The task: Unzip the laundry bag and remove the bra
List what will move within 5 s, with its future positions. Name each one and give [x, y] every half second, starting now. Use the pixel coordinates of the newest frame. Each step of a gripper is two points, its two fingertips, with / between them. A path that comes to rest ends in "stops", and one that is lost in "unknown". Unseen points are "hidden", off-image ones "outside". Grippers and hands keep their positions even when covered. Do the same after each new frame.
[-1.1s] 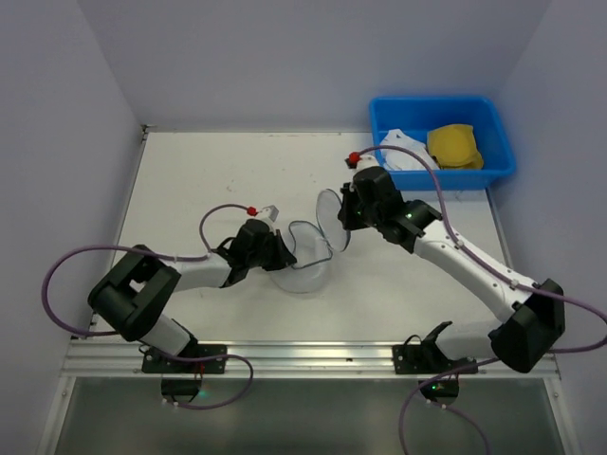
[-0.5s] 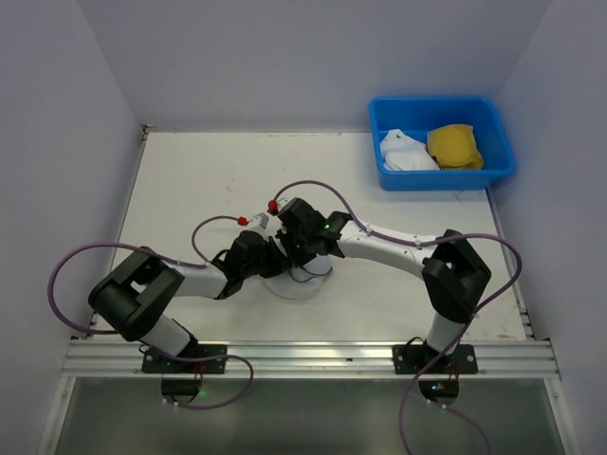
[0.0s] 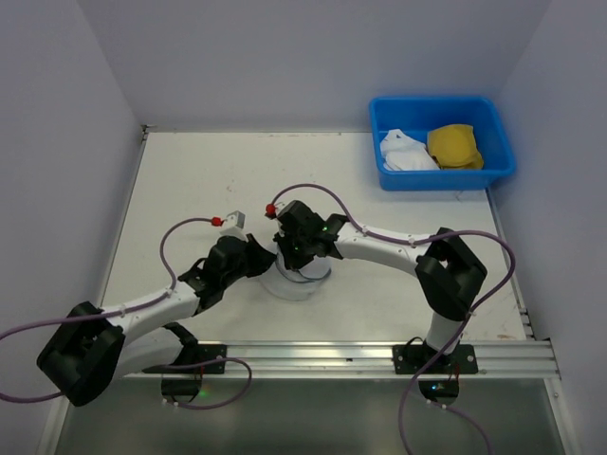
robot's left gripper: [273, 255]/[274, 255] [261, 269]/[265, 268] [273, 268]/[273, 268] [271, 266]/[271, 266] [247, 264]/[250, 263] [218, 253]/[236, 245] [205, 243]/[234, 232] [193, 219]/[225, 209] [128, 209]/[165, 196] [116, 225]/[153, 213] unknown
robot's right gripper: [288, 266]/[288, 266] [288, 265]/[288, 265] [285, 261]/[285, 261] [283, 283]/[283, 283] [277, 289]/[282, 285] [263, 286]/[281, 269] [266, 245]/[291, 227] [423, 169]/[460, 179] [484, 206]/[528, 217] [480, 228]/[524, 234] unknown

